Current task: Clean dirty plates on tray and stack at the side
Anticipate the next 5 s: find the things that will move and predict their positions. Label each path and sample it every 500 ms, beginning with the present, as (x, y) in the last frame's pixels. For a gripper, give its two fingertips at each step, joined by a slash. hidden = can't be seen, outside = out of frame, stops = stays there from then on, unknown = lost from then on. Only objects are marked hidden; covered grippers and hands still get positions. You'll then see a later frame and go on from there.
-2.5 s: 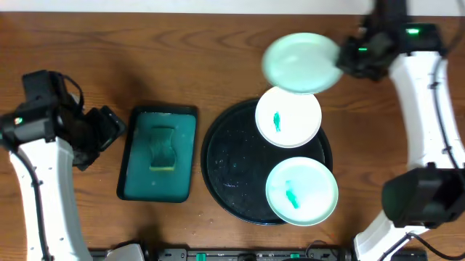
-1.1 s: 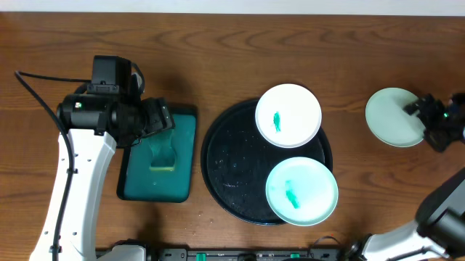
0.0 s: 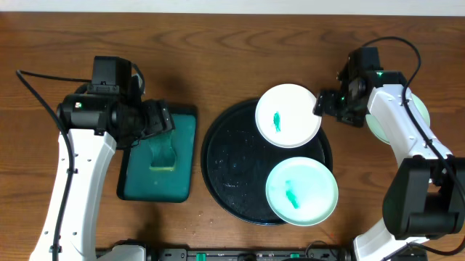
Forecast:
white plate: (288, 115) (288, 115) (284, 113) (266, 111) (248, 133) (247, 136) stops
robot's left gripper: (140, 132)/(170, 121) (140, 134)/(170, 122) (140, 134)/(170, 122) (140, 133)/(169, 123) (144, 139)/(169, 130) (152, 142)/(169, 137) (151, 147)/(167, 142) (156, 149)/(167, 146) (162, 148)/(164, 148) (159, 122)/(160, 122) (152, 115)/(154, 115)
robot's right gripper: (315, 109)/(340, 118) (308, 109)/(327, 116) (311, 105)/(312, 106) (291, 113)/(291, 113) (279, 127)/(279, 127) (277, 132)/(277, 132) stops

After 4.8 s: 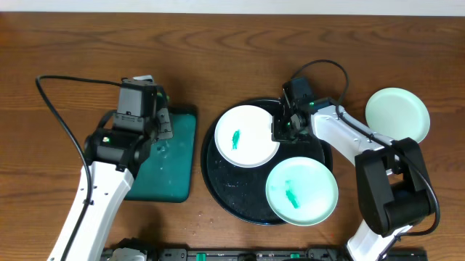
green sponge: hidden hidden (182, 141) (214, 133) (233, 132) (240, 139) (264, 143) (239, 140) (239, 140) (258, 140) (232, 138)
robot's left gripper: (152, 116)/(154, 116) (153, 124)/(155, 124) (182, 137)/(183, 137) (218, 131)/(220, 130) (228, 133)/(229, 133) (245, 134)/(247, 133) (265, 140)/(267, 140) (222, 138)/(223, 137) (249, 129)/(250, 129) (270, 138)/(272, 138) (234, 134)/(235, 133)

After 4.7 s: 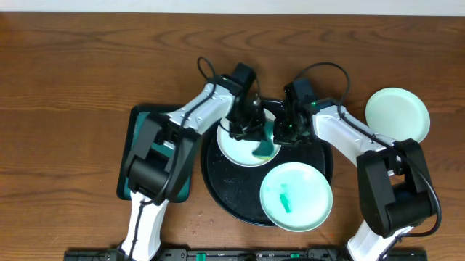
white plate: (249, 136) (249, 136) (250, 134) (255, 139) (247, 127) (242, 114) (253, 123) (253, 126) (251, 130) (259, 125) (262, 125)
green sponge: (265, 141) (210, 136) (171, 138) (161, 148) stops
robot's left gripper: (262, 139)/(263, 138) (205, 133)/(206, 132) (167, 135)/(169, 134) (157, 148)/(158, 147) (157, 147)/(158, 147) (158, 146)/(160, 145) (148, 148)/(170, 141) (136, 135)/(163, 124) (128, 143)/(159, 130) stops
robot's right gripper: (279, 139)/(279, 139) (279, 139)/(279, 139) (282, 130)/(282, 130) (292, 137)/(292, 137) (266, 134)/(266, 134) (279, 116)/(279, 116) (289, 122)/(289, 122) (287, 121)/(287, 121) (280, 121)/(280, 121) (282, 115)/(282, 115) (278, 117)/(278, 117)

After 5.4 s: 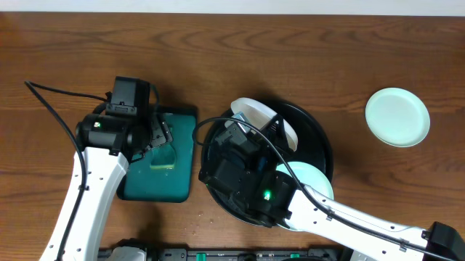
white plate: (264, 127) (258, 132) (263, 122) (345, 102) (412, 119) (403, 118) (397, 117) stops
robot's right gripper: (279, 117)/(279, 117) (274, 123)/(274, 123) (289, 113)/(289, 113) (387, 116)/(387, 116) (434, 149)/(434, 149) (422, 144)/(423, 149) (403, 120)/(409, 137) (344, 111)/(370, 131) (319, 143)/(351, 163) (306, 180)/(337, 197) (313, 204)/(328, 214)

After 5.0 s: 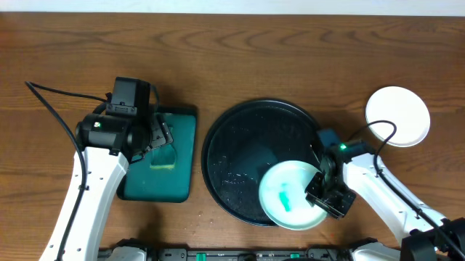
mint green plate: (295, 195) (284, 184) (275, 166) (274, 150) (269, 146) stops
green sponge: (163, 148) (163, 148) (163, 148) (163, 148) (163, 148) (163, 149) (163, 149) (163, 148) (163, 148) (162, 139) (161, 129)
robot's left gripper: (130, 145)/(161, 133) (130, 145)/(161, 133) (136, 142)/(162, 133) (146, 152)/(169, 145) (150, 148)/(168, 143) (157, 153)/(169, 149) (158, 151)/(169, 148) (152, 142)/(168, 137) (151, 150)/(166, 144) (157, 147)/(169, 142) (160, 145)/(162, 145)
robot's right gripper: (314, 205)/(326, 213) (315, 206)/(315, 206) (302, 175)/(302, 175) (304, 157)/(304, 157) (297, 148)/(297, 148) stops

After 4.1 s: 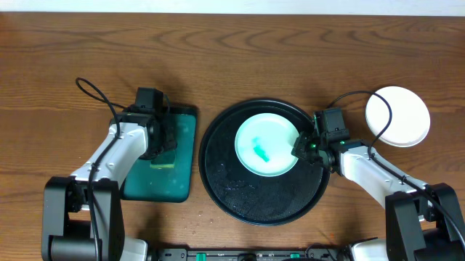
mint green plate: (267, 145) (267, 145) (267, 145) (267, 144) (267, 144) (267, 144) (267, 144) (266, 144) (262, 143) (259, 143) (254, 143)
green sponge: (163, 148) (162, 137) (161, 127) (159, 116) (161, 120) (192, 130) (223, 140) (249, 147) (254, 144) (259, 142) (258, 140)
round black tray: (264, 162) (264, 162) (264, 162) (264, 162) (264, 162) (264, 162) (264, 162) (264, 161) (260, 161) (255, 160) (252, 159)
robot's left gripper: (153, 148)/(168, 142) (160, 146)/(166, 144) (159, 142)/(161, 141) (158, 121)/(160, 121) (159, 130)/(161, 130) (187, 144)/(189, 143) (235, 146)/(237, 146) (246, 142)/(248, 142) (249, 140)/(251, 140) (280, 143)/(281, 143) (243, 128)/(244, 128)
robot's right gripper: (296, 149)/(296, 149) (296, 149)/(296, 149) (296, 150)/(296, 150) (296, 150)/(296, 150) (296, 149)/(296, 149) (296, 149)/(296, 149) (296, 149)/(296, 149) (294, 149)/(294, 149) (289, 151)/(289, 151) (289, 151)/(289, 151) (282, 153)/(282, 153)

